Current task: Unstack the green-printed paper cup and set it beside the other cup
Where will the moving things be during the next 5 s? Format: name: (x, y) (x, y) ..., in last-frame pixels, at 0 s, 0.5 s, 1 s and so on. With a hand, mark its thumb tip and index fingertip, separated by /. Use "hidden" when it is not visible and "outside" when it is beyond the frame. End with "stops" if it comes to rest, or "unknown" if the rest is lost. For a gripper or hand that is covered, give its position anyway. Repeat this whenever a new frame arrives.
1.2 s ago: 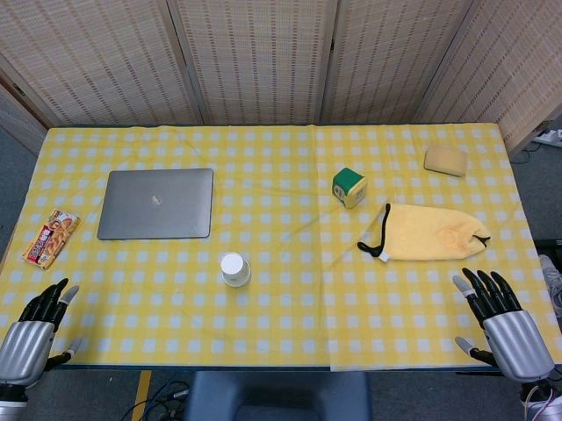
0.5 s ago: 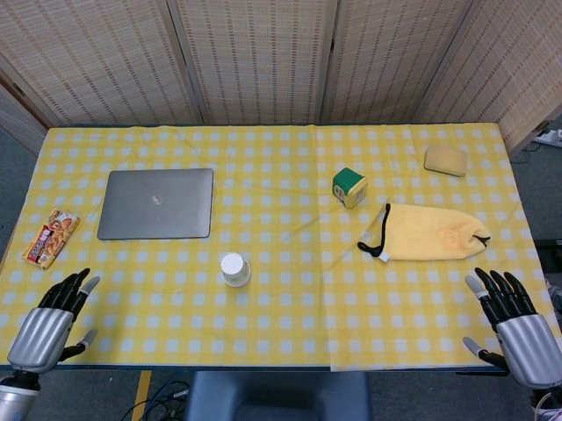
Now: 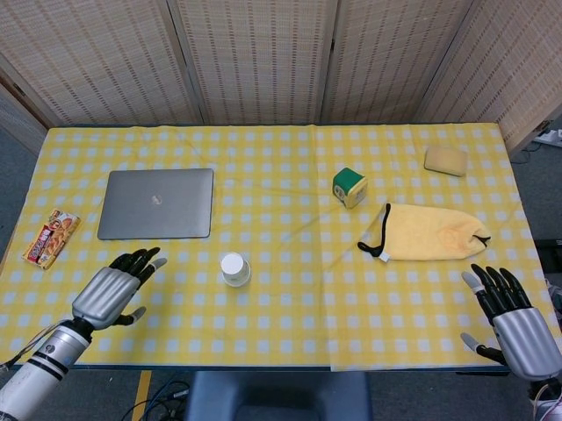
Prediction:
green-printed white paper cup: (234, 268) (234, 268) (234, 268) (234, 268) (234, 268) (234, 269) (234, 270) (230, 266) (206, 260) (183, 261) (176, 267)
left robot hand: (144, 308)/(166, 260) (177, 291)/(202, 249) (204, 284)/(231, 247) (217, 281)/(242, 248) (220, 278)/(242, 249) (222, 275)/(240, 251) (224, 275)/(241, 253) (218, 273)/(236, 249) (193, 270)/(209, 242) (169, 271)/(183, 243) (163, 275)/(174, 248)
right robot hand: (462, 334)/(463, 273) (467, 322)/(471, 259) (471, 319)/(475, 254) (473, 318)/(479, 253) (474, 318)/(480, 253) (474, 318)/(480, 253) (475, 318)/(482, 253) (473, 320)/(479, 255) (471, 322)/(476, 258) (468, 321)/(472, 257) (467, 320)/(471, 257)

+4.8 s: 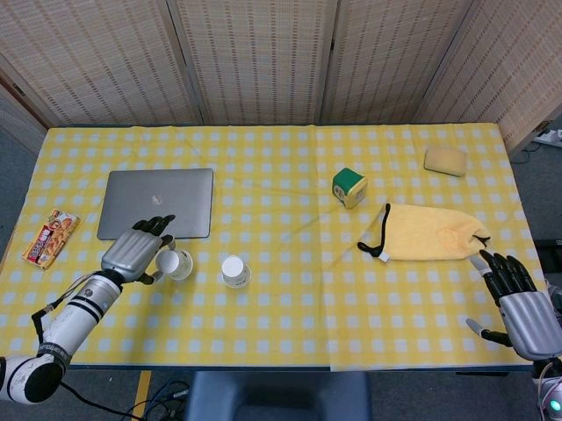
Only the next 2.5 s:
left robot hand: (162, 273)/(173, 246) (165, 277)/(177, 251) (168, 279)/(182, 248) (166, 277)/(184, 235) (114, 293)/(123, 238) (59, 320)/(49, 267)
right robot hand: (467, 320)/(471, 257) (467, 319)/(471, 257) (469, 319)/(474, 256) (470, 320)/(475, 257) (465, 327)/(468, 263) (462, 332)/(464, 268)

